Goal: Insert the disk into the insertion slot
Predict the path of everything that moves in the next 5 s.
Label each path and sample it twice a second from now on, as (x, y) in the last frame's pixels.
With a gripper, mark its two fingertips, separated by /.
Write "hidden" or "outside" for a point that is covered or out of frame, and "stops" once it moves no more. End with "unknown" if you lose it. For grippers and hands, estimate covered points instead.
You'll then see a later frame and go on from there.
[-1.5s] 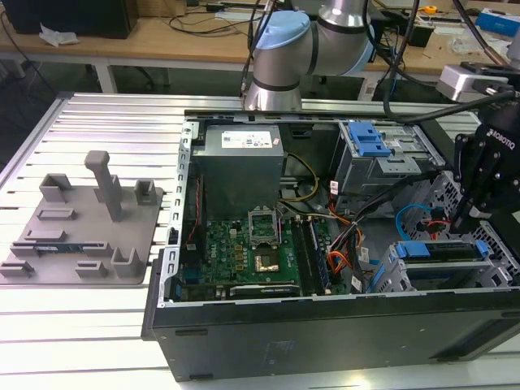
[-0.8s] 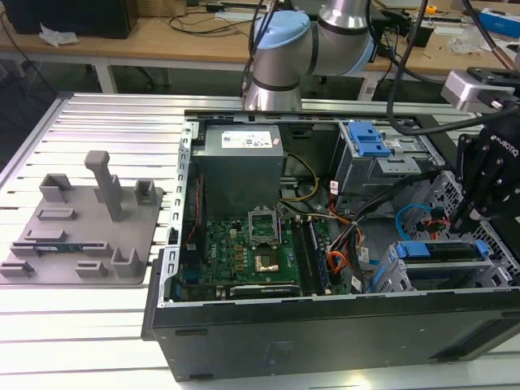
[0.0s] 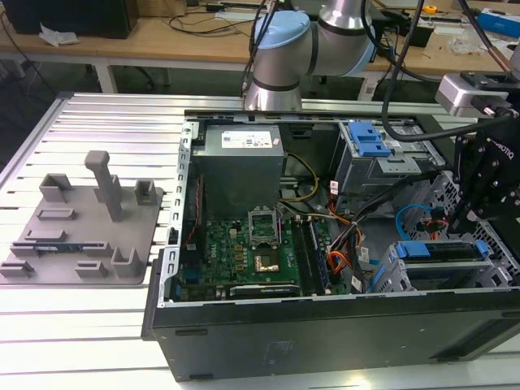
gripper: (460, 225)/(463, 229) (459, 223)/(462, 228) (459, 223)/(462, 228) (459, 224)/(462, 228) (462, 226)/(464, 230) (465, 232)/(468, 236) (466, 232)/(468, 237) stops

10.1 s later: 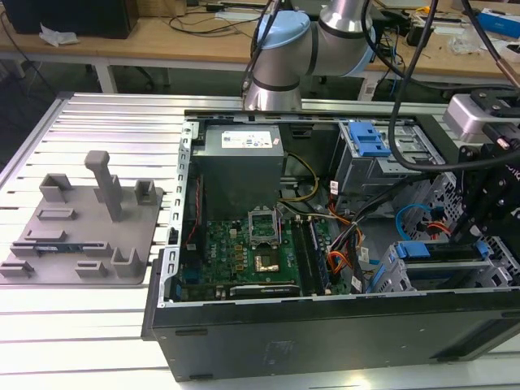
gripper: (462, 236)/(465, 240) (462, 236)/(465, 241) (462, 237)/(465, 241) (461, 238)/(464, 243) (460, 239)/(463, 244) (457, 242)/(460, 247) (457, 233)/(467, 249) (472, 215)/(484, 233) stops

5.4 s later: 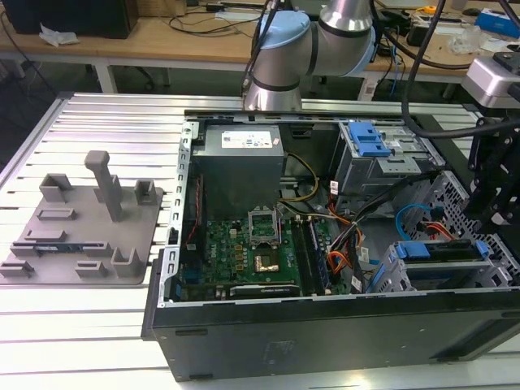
gripper: (473, 213)/(486, 231) (468, 205)/(480, 221) (466, 203)/(480, 217) (442, 198)/(454, 212) (442, 201)/(456, 214) (436, 203)/(450, 216) (434, 205)/(449, 217) (435, 207)/(441, 212) (436, 210)/(443, 215) (435, 216)/(439, 219) (435, 218)/(439, 221)

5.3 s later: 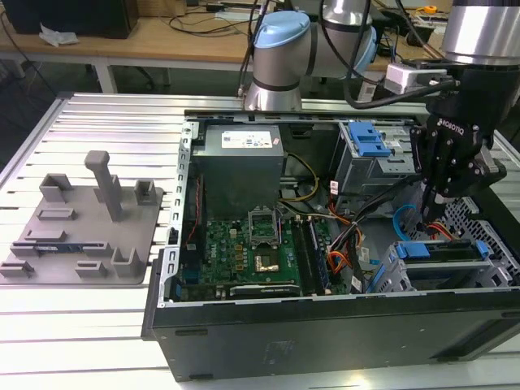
gripper: (430, 214)/(433, 217) (425, 210)/(428, 213) (427, 215)/(430, 218) (434, 216)/(437, 219) (439, 216)/(442, 219) (439, 215)/(442, 219) (437, 212)/(439, 215) (436, 211)/(438, 215) (440, 220)/(442, 224) (440, 221)/(442, 225) (443, 225)/(446, 229)

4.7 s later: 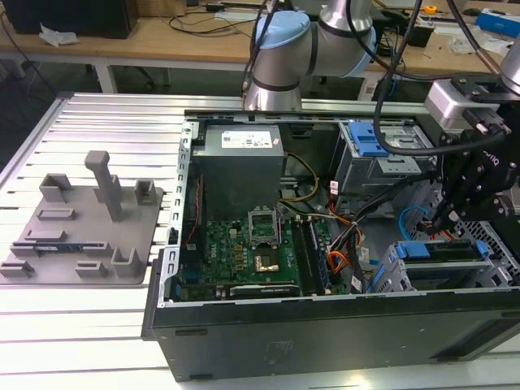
gripper: (441, 222)/(443, 226) (444, 226)/(446, 230) (444, 226)/(446, 230) (445, 227)/(448, 231) (449, 229)/(452, 234) (450, 231)/(453, 235) (450, 231)/(453, 236) (451, 233)/(454, 237) stops

